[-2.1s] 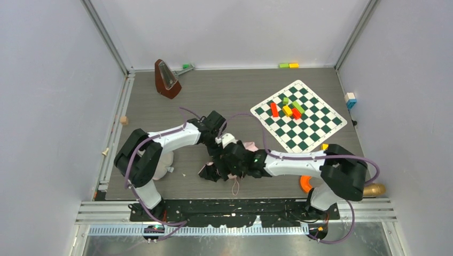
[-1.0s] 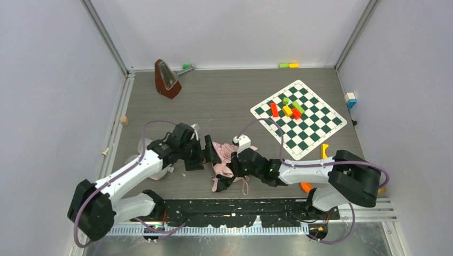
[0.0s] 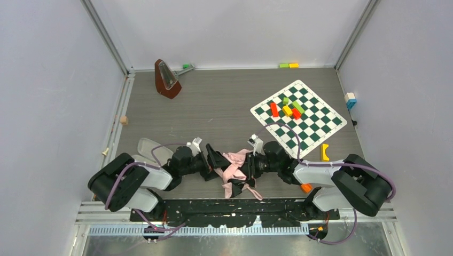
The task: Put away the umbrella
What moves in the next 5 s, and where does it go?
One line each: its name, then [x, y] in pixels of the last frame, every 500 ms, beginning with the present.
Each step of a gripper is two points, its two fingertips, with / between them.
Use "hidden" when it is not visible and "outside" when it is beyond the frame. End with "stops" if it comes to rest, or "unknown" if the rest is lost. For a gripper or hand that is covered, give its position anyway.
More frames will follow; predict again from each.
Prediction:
pink and black folding umbrella: [234, 170] [234, 171] [231, 171] [226, 143] [217, 101] [221, 82] [221, 80] [224, 84] [222, 75] [214, 82] [208, 87]
robot's left gripper: [223, 172]/[230, 162] [231, 169]/[235, 161] [233, 162]/[234, 159] [223, 132]/[224, 130] [207, 88]/[206, 88] [213, 66]/[211, 67] [206, 72]/[203, 74] [216, 70]/[212, 71] [216, 67]/[212, 68] [203, 69]/[201, 70] [187, 68]/[186, 70]
robot's right gripper: [235, 175]/[238, 175] [234, 176]/[236, 175] [234, 174]/[239, 173] [253, 149]/[264, 146] [256, 136]/[265, 141] [230, 128]/[229, 143] [213, 121]/[210, 135] [212, 122]/[206, 138] [211, 129]/[205, 144] [192, 132]/[190, 146] [215, 127]/[213, 138]

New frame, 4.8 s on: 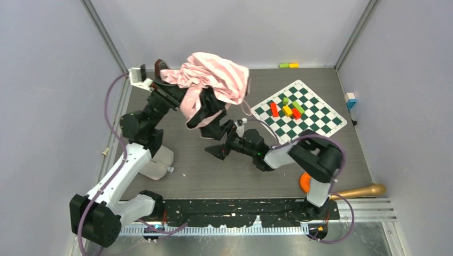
pink and black folding umbrella: [208, 89] [207, 84] [207, 96] [208, 98] [206, 101] [205, 99] [202, 97] [199, 98] [198, 100] [196, 103] [202, 113]
robot's left gripper: [200, 75]/[199, 77] [199, 70]/[197, 73] [201, 84]/[199, 87] [201, 89]/[199, 92] [200, 93]/[198, 98] [193, 90]/[192, 94] [195, 88]/[193, 93] [195, 82]/[193, 87] [188, 89]/[187, 94] [190, 96]/[189, 102] [195, 108]/[194, 116]
robot's right gripper: [202, 134]/[205, 148] [197, 140]/[197, 149] [184, 145]/[183, 150] [187, 149]/[186, 157] [188, 152]/[187, 157] [189, 150]/[187, 156] [188, 149]/[182, 164] [188, 143]/[181, 160] [189, 139]/[179, 155] [183, 143]/[177, 157] [179, 160]/[179, 160]

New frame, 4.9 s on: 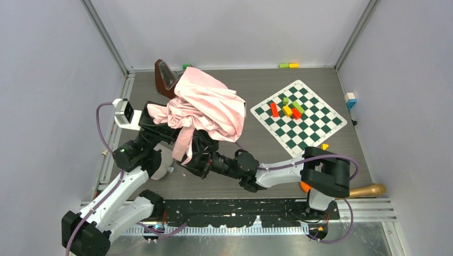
pink and black folding umbrella: [200, 114] [211, 109] [219, 105] [217, 114] [215, 123] [221, 126] [221, 137] [221, 151] [218, 167] [213, 186] [216, 191]
robot's left gripper: [193, 106]/[192, 114] [199, 107]/[198, 114] [212, 94]/[210, 95] [210, 118]/[211, 115] [207, 126]/[208, 123] [219, 121]/[219, 119] [212, 146]/[213, 143] [215, 157]/[218, 154] [212, 169]/[216, 166] [206, 187]/[211, 184] [212, 190]/[217, 188]
robot's right gripper: [178, 158]/[177, 161] [188, 157]/[188, 157] [213, 142]/[213, 143] [223, 143]/[223, 143] [227, 132]/[227, 133] [213, 150]/[213, 150] [229, 126]/[229, 126] [230, 138]/[231, 137] [219, 164]/[220, 164] [213, 183]/[214, 183] [216, 184]/[216, 183]

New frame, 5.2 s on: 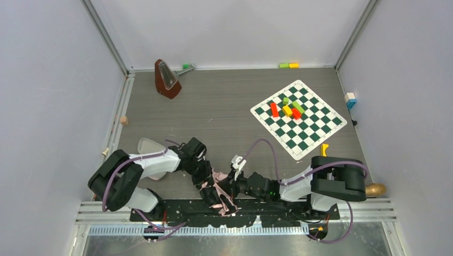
pink and black folding umbrella: [217, 191] [222, 189] [225, 184] [228, 181] [231, 180] [228, 183] [218, 191] [211, 195] [209, 196] [213, 197] [215, 198]
robot's left gripper: [213, 191]/[217, 189] [218, 191]/[221, 188] [222, 183]/[225, 180] [223, 185]/[226, 181] [227, 182]/[229, 178] [226, 184]/[229, 180] [213, 192]/[217, 188] [196, 189]/[208, 185] [201, 180]/[202, 180] [206, 184]/[208, 183] [210, 189]/[212, 188]
robot's right gripper: [215, 184]/[216, 183] [217, 179]/[217, 179] [220, 171]/[220, 171] [223, 175]/[224, 175] [229, 176]/[229, 176] [226, 182]/[226, 181] [215, 192]/[215, 191] [205, 193]/[205, 193] [204, 193]/[204, 192] [212, 187]/[212, 186] [212, 191]/[212, 190]

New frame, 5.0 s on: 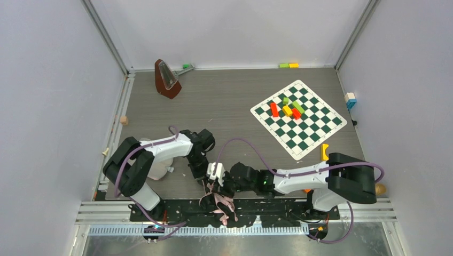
pink and black folding umbrella: [215, 198] [212, 199] [210, 194] [207, 193] [200, 192] [192, 189] [176, 183] [162, 177] [164, 174] [173, 172] [190, 167]
light grey umbrella case: [151, 160] [151, 160] [151, 160] [151, 160] [151, 160] [149, 159] [141, 158] [133, 156] [129, 152] [127, 148] [126, 146]
robot's left gripper: [210, 189]/[212, 188] [195, 188]/[211, 185] [198, 170]/[213, 169] [196, 169]/[209, 169] [185, 169]/[198, 167] [173, 168]/[185, 164] [150, 165]/[163, 160] [158, 141]/[173, 137] [191, 92]/[202, 93] [165, 164]/[179, 160] [175, 183]/[187, 176]
robot's right gripper: [212, 190]/[212, 190] [206, 192]/[207, 192] [205, 186]/[206, 186] [202, 186]/[203, 186] [195, 189]/[195, 189] [187, 189]/[188, 189] [173, 186]/[173, 186] [162, 173]/[162, 173] [162, 171]/[162, 170] [192, 172]/[192, 172] [214, 167]/[214, 167]

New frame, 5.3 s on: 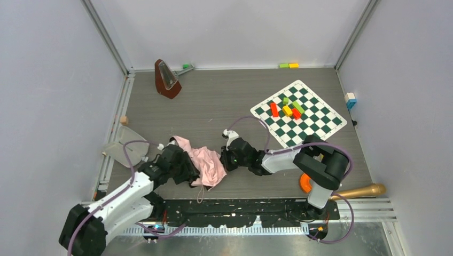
pink and black folding umbrella: [199, 164] [216, 156] [218, 162] [223, 167] [224, 167] [216, 165] [213, 166] [215, 169] [219, 174] [219, 182] [218, 189]
robot's left gripper: [190, 178]/[198, 173] [207, 167]/[209, 166] [204, 169]/[206, 168] [212, 178]/[214, 179] [208, 178]/[219, 180] [201, 173]/[216, 175] [185, 159]/[199, 154] [203, 163]/[210, 160] [207, 168]/[208, 167] [205, 183]/[206, 182] [203, 189]/[203, 188]
robot's right gripper: [218, 166]/[218, 166] [229, 159]/[229, 159] [213, 159]/[213, 159] [218, 173]/[218, 173] [220, 175]/[221, 175] [215, 172]/[215, 172] [214, 172]/[215, 172] [214, 172]/[214, 172] [221, 171]/[221, 171] [210, 188]/[210, 188] [211, 188]/[211, 187]

